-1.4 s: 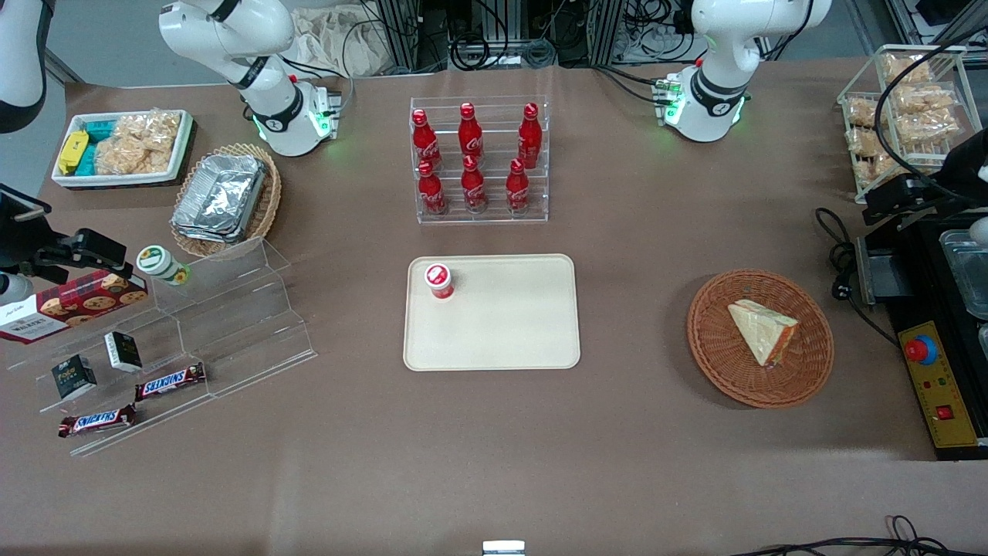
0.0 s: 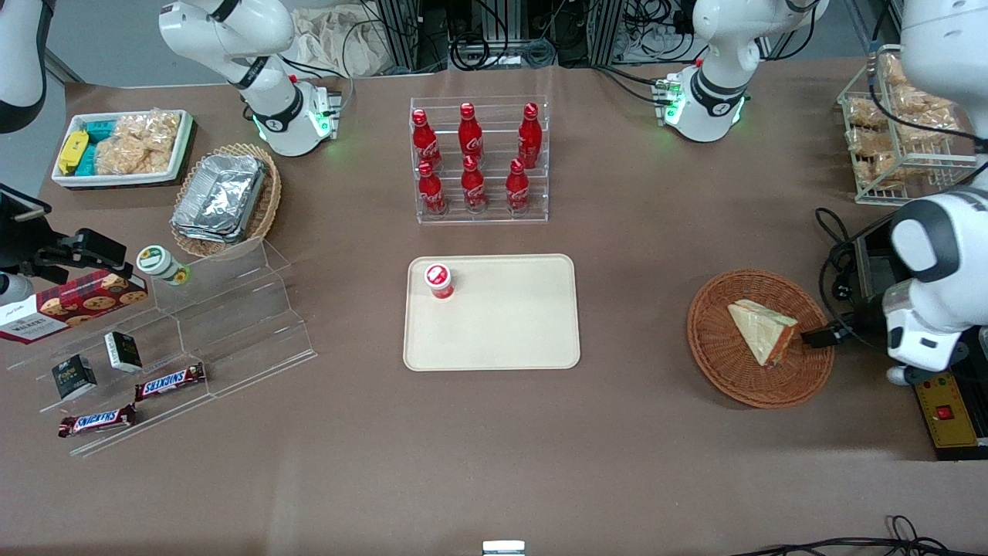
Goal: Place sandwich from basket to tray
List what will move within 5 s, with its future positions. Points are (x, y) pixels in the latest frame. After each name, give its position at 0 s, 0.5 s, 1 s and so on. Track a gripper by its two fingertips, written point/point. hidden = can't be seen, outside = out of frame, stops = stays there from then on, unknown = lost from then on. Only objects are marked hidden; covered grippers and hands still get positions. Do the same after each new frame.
wrapped triangular sandwich: (763, 329) (763, 329) (771, 324) (792, 311) (796, 270) (703, 221) hidden hidden hidden (551, 304) (551, 304)
right gripper: (804, 335)/(807, 343) (779, 332)/(783, 341) (774, 322)/(778, 332) (798, 300)/(801, 312) (795, 249)/(799, 262) (692, 208)/(706, 220) (587, 259)/(606, 267) (547, 300)/(566, 304) (539, 306)/(562, 309) (535, 308)/(545, 320) (628, 302)/(634, 316)

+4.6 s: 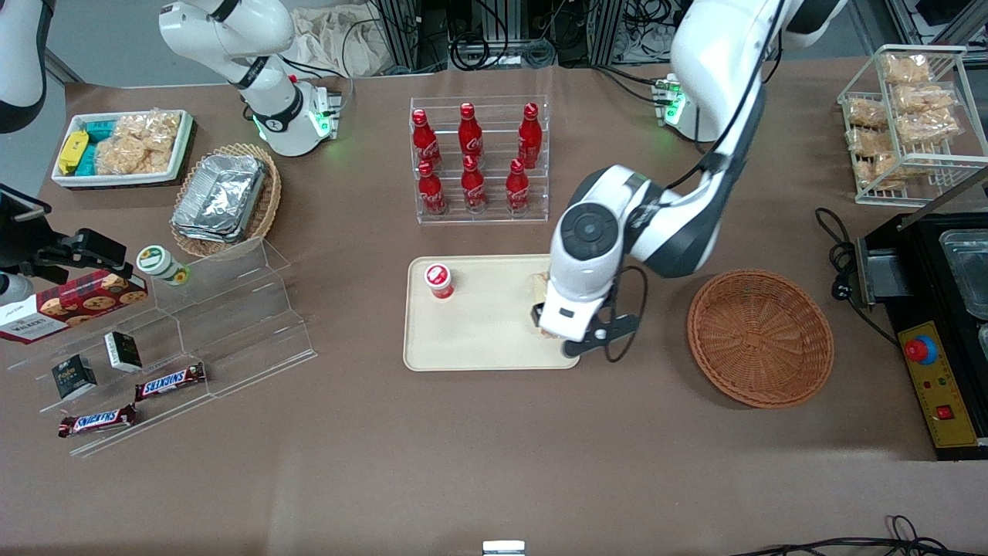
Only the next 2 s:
right gripper: (534, 309)/(540, 323) (650, 298)/(656, 312) (731, 278)/(737, 292) (813, 258)/(817, 272) (850, 222)/(853, 237)

